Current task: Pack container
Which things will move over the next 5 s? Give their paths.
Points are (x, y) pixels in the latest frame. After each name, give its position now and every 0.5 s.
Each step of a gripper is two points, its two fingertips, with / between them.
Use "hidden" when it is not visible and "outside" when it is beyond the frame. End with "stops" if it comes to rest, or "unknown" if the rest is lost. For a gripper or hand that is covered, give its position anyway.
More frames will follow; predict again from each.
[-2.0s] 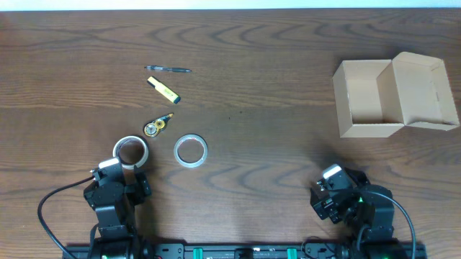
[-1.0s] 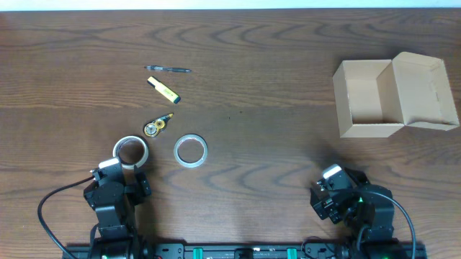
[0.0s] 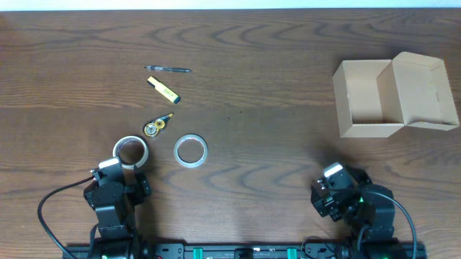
open cardboard box: (395, 95) (395, 95) (395, 95) (395, 95) (395, 96) (398, 101) (379, 92) (273, 81) (238, 88) (244, 83) (242, 94)
robot's right gripper: (313, 185)/(345, 166) (333, 138)/(376, 130) (362, 83)/(407, 86) (345, 91)/(382, 95) (340, 95)/(374, 100) (347, 106)/(348, 106) (326, 102)/(326, 102) (253, 122)/(253, 122) (242, 134)/(242, 134) (251, 129)/(251, 129) (250, 136)/(250, 136)

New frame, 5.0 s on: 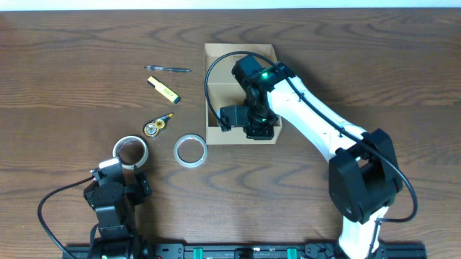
robot's right gripper: (250, 136)/(250, 136) (249, 137)/(249, 137) (250, 136)/(250, 136) (252, 149)/(250, 121) (254, 148)/(253, 116) (249, 127)/(258, 89) (270, 122)/(298, 80) (322, 117)/(365, 89) (339, 153)/(382, 139) (330, 177)/(369, 171) (327, 181)/(365, 175)

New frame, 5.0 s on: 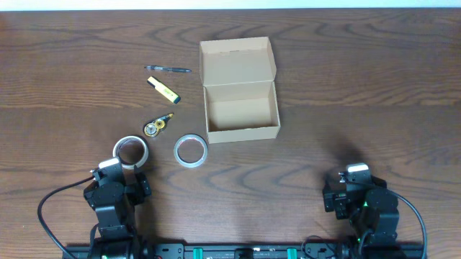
white tape roll: (131, 152) (131, 152) (131, 152) (131, 152) (131, 152) (131, 152) (131, 152) (131, 152) (133, 151) (134, 147) (126, 135)
robot's left gripper: (99, 179)/(134, 168) (99, 179)/(134, 168) (99, 178)/(134, 167) (100, 169)/(133, 153) (106, 149)/(137, 129) (116, 174)/(129, 142) (125, 179)/(132, 148) (130, 179)/(134, 152) (134, 173)/(136, 160) (133, 164)/(133, 163) (123, 151)/(123, 150)

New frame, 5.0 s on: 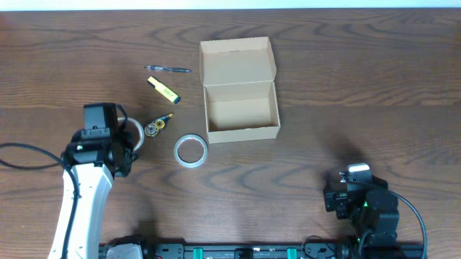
white tape roll: (126, 135) (159, 72) (218, 73) (229, 93) (235, 107) (234, 113) (234, 118) stops
robot's left gripper: (123, 151)/(123, 150) (148, 84)/(148, 83) (206, 81)/(206, 81) (223, 103)/(223, 102) (222, 113)/(223, 113) (218, 115)/(223, 113) (217, 106)/(226, 103) (170, 115)/(181, 102) (176, 161)/(180, 148) (182, 173)/(186, 160) (186, 174)/(189, 160)

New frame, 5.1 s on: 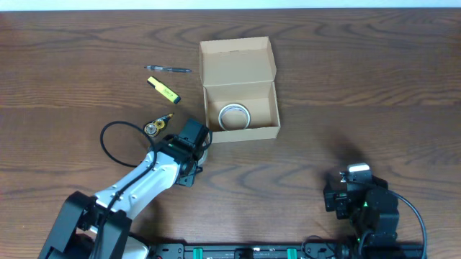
clear tape roll: (190, 150) (192, 152) (174, 145) (182, 122) (217, 103) (239, 95) (240, 102) (240, 110) (236, 113) stops
robot's left gripper: (187, 174)/(190, 160) (190, 168)/(190, 167) (169, 166)/(169, 166) (173, 117)/(173, 116) (205, 88)/(206, 87) (228, 102)/(229, 102) (228, 111)/(229, 111) (226, 113)/(229, 112) (224, 112)/(229, 110) (220, 106)/(235, 101) (191, 92)/(223, 75)

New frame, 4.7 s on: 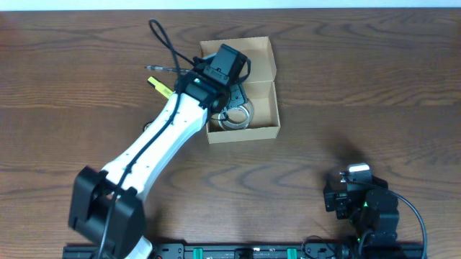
yellow and black correction tape dispenser: (157, 125) (157, 125) (157, 125) (157, 125) (157, 125) (157, 125) (157, 125) (157, 125) (156, 119) (150, 101) (189, 87)
robot's left gripper: (214, 101)/(238, 92) (162, 92)/(190, 66) (133, 134)/(132, 97) (149, 142)/(137, 110) (156, 149)/(144, 119) (156, 136)/(145, 110) (158, 137)/(151, 120) (157, 134)/(153, 123) (154, 128)/(150, 116) (149, 109)/(147, 95) (176, 80)/(181, 65)

